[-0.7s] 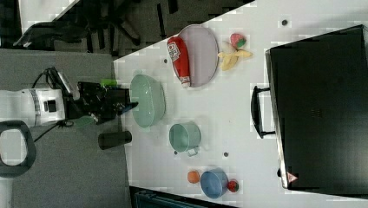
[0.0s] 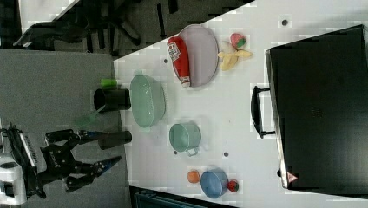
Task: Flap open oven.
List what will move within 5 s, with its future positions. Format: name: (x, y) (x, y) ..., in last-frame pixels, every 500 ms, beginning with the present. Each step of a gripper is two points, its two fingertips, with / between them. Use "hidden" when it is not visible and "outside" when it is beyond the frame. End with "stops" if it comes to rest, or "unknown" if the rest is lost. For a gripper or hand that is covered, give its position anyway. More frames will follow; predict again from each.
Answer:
oven door with black handle: (271, 112) (271, 112) (271, 112) (271, 112) (271, 112) (271, 112) (271, 112) (269, 111) (265, 110) (262, 110) (260, 109)
black robot gripper: (121, 157)/(110, 134) (146, 152)/(136, 136) (170, 146)/(162, 138) (201, 138)/(193, 135) (239, 127)/(231, 127) (270, 118)/(262, 120) (273, 116)/(268, 117) (269, 115)/(265, 115) (260, 116)/(257, 116) (253, 117)/(251, 117) (249, 117)/(246, 117)

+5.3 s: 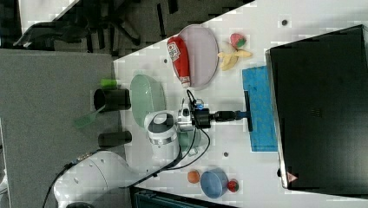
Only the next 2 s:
black robot gripper: (248, 114)/(244, 115) (210, 103)/(206, 103) (175, 97)/(171, 95) (153, 109)/(150, 105) (139, 118)/(135, 112)

